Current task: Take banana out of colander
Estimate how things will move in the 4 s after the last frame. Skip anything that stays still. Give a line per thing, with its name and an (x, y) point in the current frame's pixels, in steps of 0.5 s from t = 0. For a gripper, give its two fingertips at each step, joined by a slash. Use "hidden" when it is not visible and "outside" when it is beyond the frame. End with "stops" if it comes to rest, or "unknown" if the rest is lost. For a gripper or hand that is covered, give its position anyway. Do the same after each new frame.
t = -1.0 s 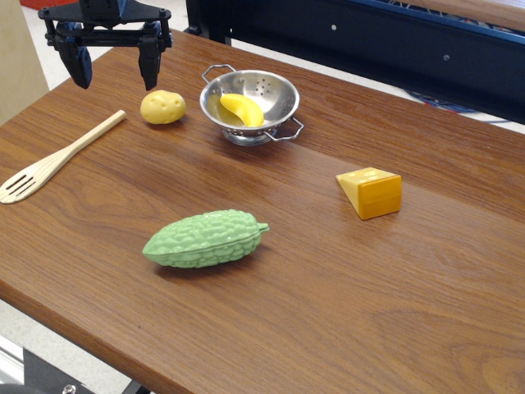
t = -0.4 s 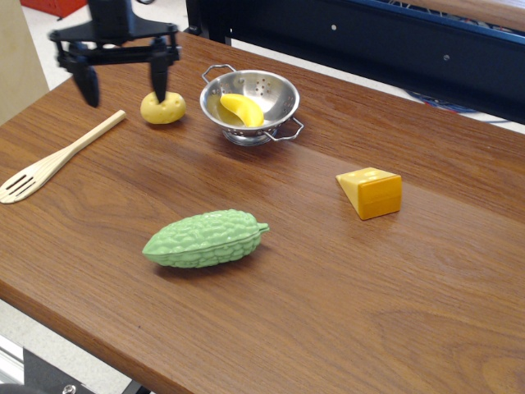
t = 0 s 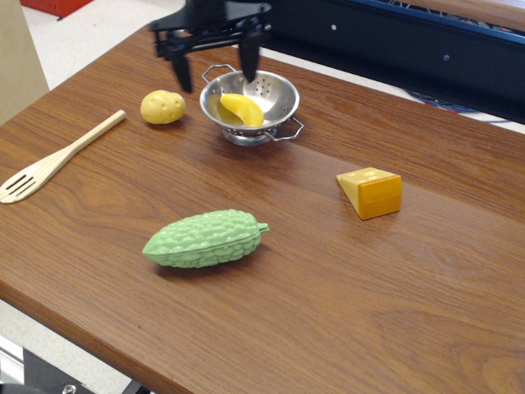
yellow toy banana: (244, 109) (244, 109) (244, 109) (245, 107) (246, 94) (247, 81) (174, 124) (116, 169) (80, 204)
black robot gripper: (188, 92)/(250, 82) (218, 95)/(275, 83) (226, 110)/(276, 101) (229, 122)/(273, 116) (232, 110)/(271, 104) (235, 98)/(269, 92) (162, 136)/(197, 135) (103, 176)/(141, 179) (66, 209)/(106, 213)

